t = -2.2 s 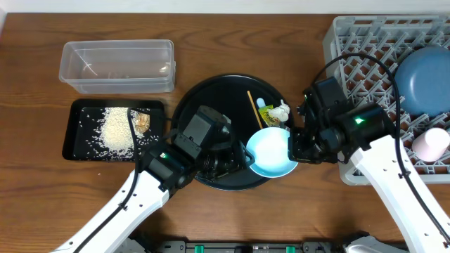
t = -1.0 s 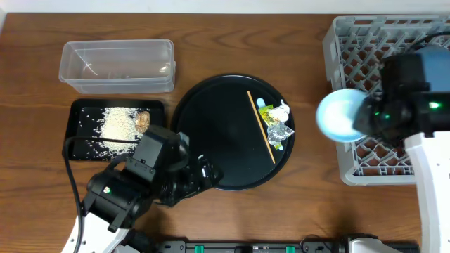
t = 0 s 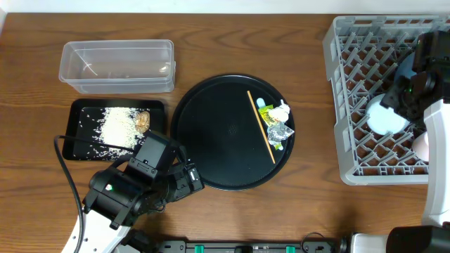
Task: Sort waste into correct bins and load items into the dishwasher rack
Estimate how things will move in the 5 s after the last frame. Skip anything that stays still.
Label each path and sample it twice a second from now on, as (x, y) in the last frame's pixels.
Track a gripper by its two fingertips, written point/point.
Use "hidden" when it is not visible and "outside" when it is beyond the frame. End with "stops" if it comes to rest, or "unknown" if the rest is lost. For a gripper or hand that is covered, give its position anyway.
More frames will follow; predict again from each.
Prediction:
wooden chopstick: (261, 127) (261, 127) (261, 127) (261, 127) (261, 127) (261, 127) (261, 127) (257, 129) (250, 131) (245, 133) (245, 133)
left gripper: (191, 167)/(199, 186) (191, 167)/(199, 186) (186, 174)/(192, 192) (181, 180)/(185, 199) (178, 186)/(182, 205) stops
right gripper: (383, 101)/(398, 115) (326, 104)/(346, 116) (293, 115)/(315, 123) (261, 126)/(285, 129) (245, 124)/(269, 125) (242, 121)/(266, 121) (242, 125)/(264, 123) (241, 129)/(260, 126) (239, 133)/(255, 129) (238, 135)/(252, 132) (239, 136)/(250, 133)

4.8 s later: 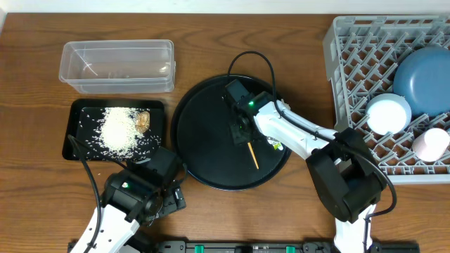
wooden chopstick: (245, 133) (245, 133) (246, 135) (245, 128) (286, 80) (366, 67) (367, 68) (356, 76) hidden hidden hidden
right gripper: (238, 136)/(250, 133) (240, 136)/(249, 134) (241, 137)/(249, 135) (240, 129)/(248, 128) (282, 84)/(290, 84) (361, 67)/(369, 69) (361, 68)/(370, 69) (352, 71)/(361, 72) (328, 76)/(347, 78) (278, 86)/(296, 88) (266, 97)/(287, 99)

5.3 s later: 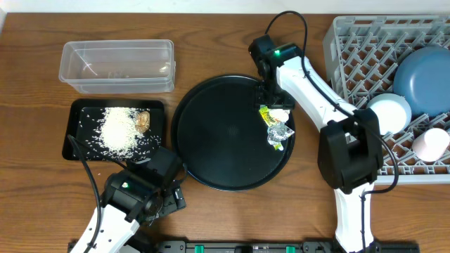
yellow and silver foil wrapper: (276, 127) (276, 127) (276, 127) (276, 127) (276, 127) (276, 127) (276, 127) (276, 127) (275, 127) (266, 123) (235, 103)
crumpled white tissue: (281, 112) (281, 112) (281, 112) (281, 112) (281, 112) (281, 112) (281, 112) (281, 112) (281, 112) (280, 115) (277, 121)
left gripper: (178, 187)/(182, 205) (180, 180)/(185, 198) (205, 156)/(216, 176) (239, 130)/(255, 148) (262, 121)/(284, 132) (263, 129)/(291, 134) (266, 129)/(290, 133) (271, 128)/(283, 131) (272, 127)/(280, 130) (263, 122)/(271, 125) (232, 103)/(239, 106)
right gripper: (259, 103)/(281, 106) (313, 80)/(337, 91) (339, 75)/(362, 86) (349, 76)/(370, 86) stops

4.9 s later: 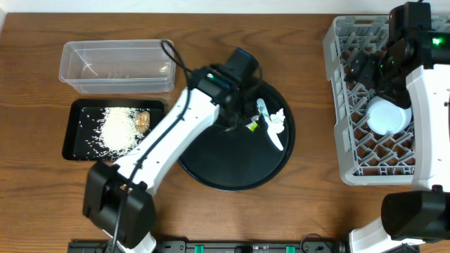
yellow and silver foil wrapper: (247, 108) (186, 80) (124, 51) (125, 61) (137, 66) (145, 69) stops
left gripper: (244, 109)/(252, 112) (184, 80)/(190, 85) (125, 51)/(128, 58) (128, 54)/(127, 64) (137, 47)/(128, 77) (180, 52)/(163, 91) (253, 80)/(232, 111) (283, 107)/(261, 126) (289, 113)/(265, 126) (285, 116)/(267, 124) (281, 117)/(270, 123)

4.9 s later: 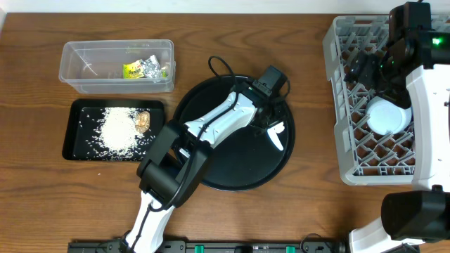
crumpled white tissue: (277, 121) (277, 121) (273, 109) (257, 77) (167, 52) (115, 58) (112, 68) (116, 70) stops
left gripper: (282, 117)/(269, 123) (279, 117)/(271, 121) (273, 103)/(267, 109) (255, 74)/(251, 80) (164, 48)/(162, 55) (113, 51)/(111, 58) (111, 44)/(100, 73) (118, 52)/(100, 89) (116, 92)/(95, 126) (114, 119)/(91, 150) (114, 119)/(91, 150)

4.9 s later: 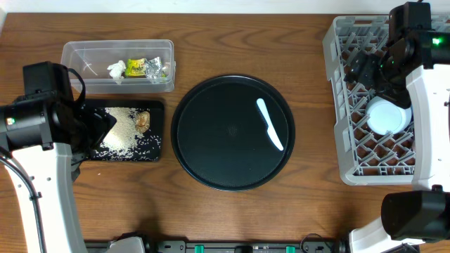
pale blue plastic knife: (270, 124) (270, 124) (270, 124) (270, 124) (270, 124) (269, 125) (269, 118) (272, 105) (319, 80) (371, 72) (361, 79)
right gripper: (349, 76)/(370, 86) (311, 85)/(345, 107) (265, 104)/(300, 107) (250, 114)/(281, 110) (257, 118)/(277, 114) (262, 120)/(272, 117) (264, 113)/(271, 111) (267, 101)/(274, 99) (315, 75)/(323, 74) (369, 64)/(378, 65) (360, 65)/(375, 67)

